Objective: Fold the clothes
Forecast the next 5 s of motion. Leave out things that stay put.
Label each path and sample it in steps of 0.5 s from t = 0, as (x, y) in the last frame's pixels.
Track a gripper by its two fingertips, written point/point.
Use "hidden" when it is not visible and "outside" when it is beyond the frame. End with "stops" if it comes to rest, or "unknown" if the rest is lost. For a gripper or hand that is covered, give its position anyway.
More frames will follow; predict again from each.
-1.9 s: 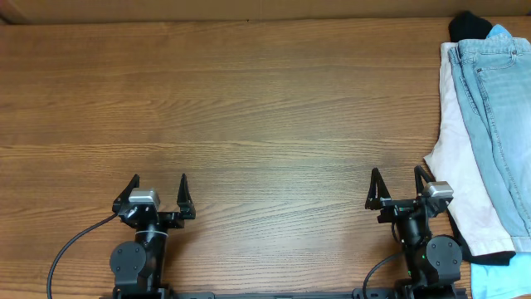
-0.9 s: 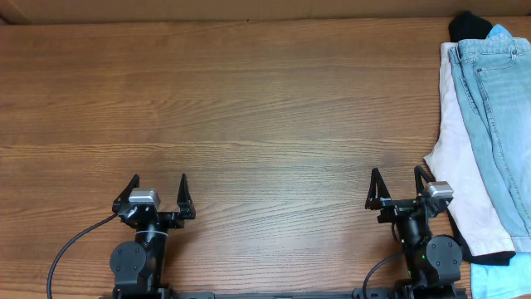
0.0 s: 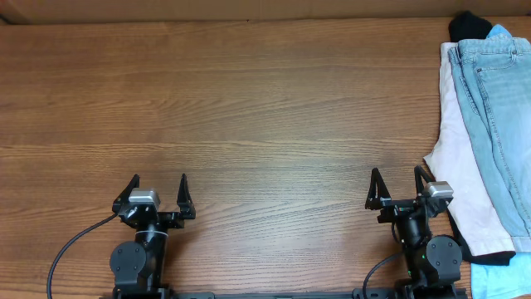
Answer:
robot's left gripper: (139, 177)/(183, 176) (139, 177)/(183, 176) (139, 177)/(183, 176) (139, 177)/(183, 176) (136, 177)/(181, 176) (134, 169)/(181, 171) (136, 125)/(186, 136) (142, 76)/(187, 83) (170, 83)/(206, 88) (180, 77)/(214, 82) (179, 73)/(211, 77)
robot's right gripper: (374, 170)/(415, 168) (374, 170)/(415, 168) (374, 170)/(415, 168) (374, 170)/(415, 168) (376, 169)/(416, 168) (383, 165)/(425, 166) (410, 125)/(465, 129) (403, 82)/(454, 87) (463, 106)/(503, 127) (477, 123)/(507, 140) (488, 129)/(500, 136)

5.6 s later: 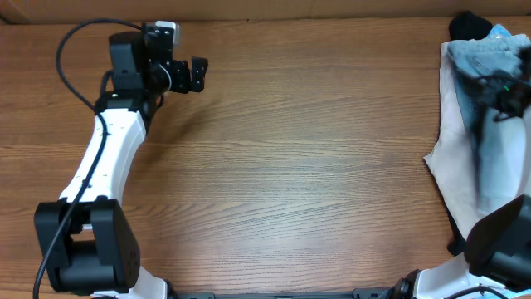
light blue denim shorts: (500, 129) (406, 136) (348, 145) (348, 145) (348, 145) (327, 139) (269, 126) (246, 121) stops
robot's left gripper: (167, 56)/(204, 62) (127, 62)/(165, 62) (151, 66)/(188, 74) (231, 84)/(260, 101) (255, 97)/(276, 109) (239, 90)/(240, 90) (135, 92)/(157, 91) (153, 95)/(183, 92) (158, 84)/(190, 82) stops
robot's right gripper: (491, 95)/(491, 95) (316, 90)/(320, 89) (285, 104)/(309, 100) (385, 76)/(411, 86) (387, 76)/(409, 85) (385, 79)/(405, 87) (336, 85)/(356, 89) (301, 127)/(319, 128) (357, 87)/(376, 90) (341, 92)/(356, 92) (347, 93)/(347, 93)

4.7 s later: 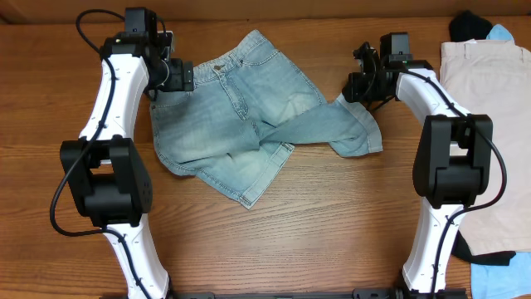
light blue denim shorts: (246, 121) (245, 122) (243, 123) (246, 124) (248, 126) (249, 126) (250, 126) (250, 126) (255, 124) (282, 107) (288, 103)
robot's left gripper: (157, 84)/(191, 82) (156, 84)/(190, 82) (143, 88)/(176, 84) (143, 86)/(176, 84) (162, 79)/(195, 81) (171, 80)/(204, 83) (172, 83)/(205, 86) (172, 83)/(205, 87) (172, 83)/(204, 86) (181, 72)/(214, 77) (180, 71)/(215, 77)
robot's right gripper: (344, 92)/(345, 92) (353, 92)/(353, 92) (309, 154)/(309, 154) (290, 155)/(317, 156) (324, 155)/(338, 158) (333, 134)/(344, 137) (356, 126)/(369, 133) (333, 152)/(345, 155) (354, 136)/(354, 136) (390, 54)/(408, 62) (347, 95)/(376, 105)

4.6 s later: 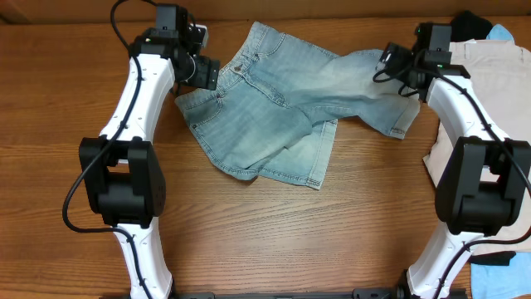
light blue denim shorts: (288, 103) (288, 103) (291, 101) (291, 101) (291, 101) (291, 101) (298, 110) (323, 134) (337, 146) stops
robot's left gripper: (182, 71)/(215, 77) (180, 70)/(215, 76) (180, 72)/(215, 78) (180, 81)/(214, 87) (176, 79)/(211, 85) (175, 73)/(211, 79) (175, 73)/(211, 79) (175, 68)/(211, 74) (175, 67)/(211, 73) (175, 67)/(211, 73) (197, 61)/(228, 69)
robot's right gripper: (382, 60)/(414, 74) (332, 104)/(357, 110) (321, 133)/(340, 136) (331, 139)/(332, 140) (378, 136)/(381, 137) (324, 124)/(343, 126) (329, 125)/(330, 125) (392, 149)/(395, 150) (379, 157)/(399, 165) (389, 158)/(405, 165) (432, 173)/(433, 173)

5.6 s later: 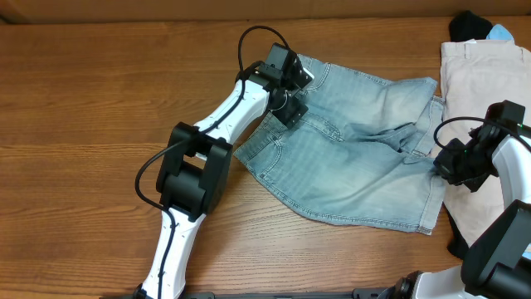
light blue denim shorts: (349, 149) (318, 130) (292, 125) (266, 120) (261, 119) (261, 119) (261, 119) (259, 122) (255, 127) (251, 102) (248, 95)
robot's left gripper: (276, 93)/(298, 114) (195, 105)/(226, 109) (157, 109)/(192, 111) (135, 146)/(167, 124) (151, 190)/(170, 157) (162, 180)/(171, 162) (169, 173)/(169, 172) (167, 178)/(168, 178) (160, 186)/(161, 185) (152, 120)/(152, 120) (133, 78)/(156, 50)
robot's right gripper: (440, 174)/(440, 174) (407, 145)/(407, 145) (378, 134)/(410, 152) (359, 150)/(392, 174) (351, 143)/(380, 162) (346, 149)/(373, 165) (351, 178)/(369, 193) (365, 192)/(366, 193) (385, 165)/(386, 166) (362, 77)/(363, 78) (332, 52)/(361, 64)

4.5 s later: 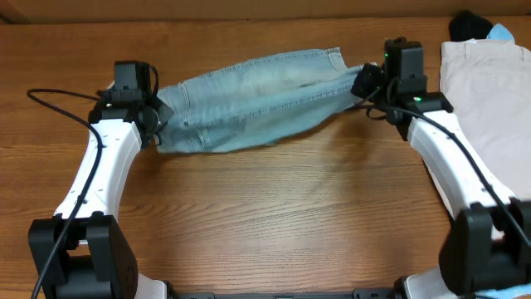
light blue denim shorts: (251, 102) (248, 95) (252, 98) (263, 106) (272, 113) (273, 113) (276, 115) (292, 114) (322, 116) (290, 114) (266, 112)
robot's left gripper: (152, 120)/(152, 120) (133, 78)/(156, 50) (137, 94)/(169, 73) (141, 116)/(176, 101) (161, 96)/(195, 93) (179, 108)/(210, 109) (186, 113)/(188, 113) (173, 73)/(175, 73) (285, 67)/(287, 68) (227, 57)/(229, 57) (205, 55)/(207, 56)
robot's right gripper: (362, 77)/(363, 78) (332, 52)/(361, 64) (327, 89)/(359, 97) (355, 122)/(358, 123) (357, 126)/(394, 135) (357, 119)/(391, 126) (357, 115)/(382, 120) (359, 109)/(380, 114) (371, 106)/(392, 113) (369, 113)/(369, 113) (330, 124)/(330, 124)

